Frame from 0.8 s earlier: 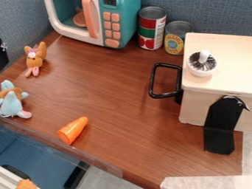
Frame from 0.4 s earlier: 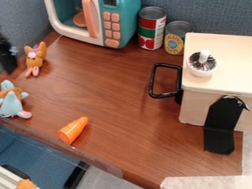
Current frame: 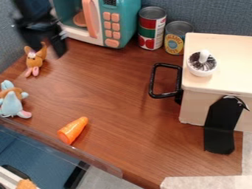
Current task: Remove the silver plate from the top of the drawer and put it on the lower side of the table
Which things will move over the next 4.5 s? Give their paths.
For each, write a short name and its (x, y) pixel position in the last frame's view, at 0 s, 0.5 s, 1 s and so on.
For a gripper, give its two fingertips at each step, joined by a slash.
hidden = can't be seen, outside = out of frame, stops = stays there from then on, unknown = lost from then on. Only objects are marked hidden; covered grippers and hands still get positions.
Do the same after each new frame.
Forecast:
white toy mushroom: (202, 64) (202, 64) (202, 64) (202, 64) (204, 64) (197, 66) (162, 75) (136, 108) (123, 138) (121, 144)
black robot gripper: (35, 50)/(61, 56) (110, 24)/(136, 31) (172, 32)/(202, 46) (182, 46)/(208, 61) (194, 63)/(207, 70) (189, 66)/(197, 70) (154, 75)/(162, 80) (130, 109)/(137, 113) (118, 140)/(124, 144) (116, 145)/(122, 149)

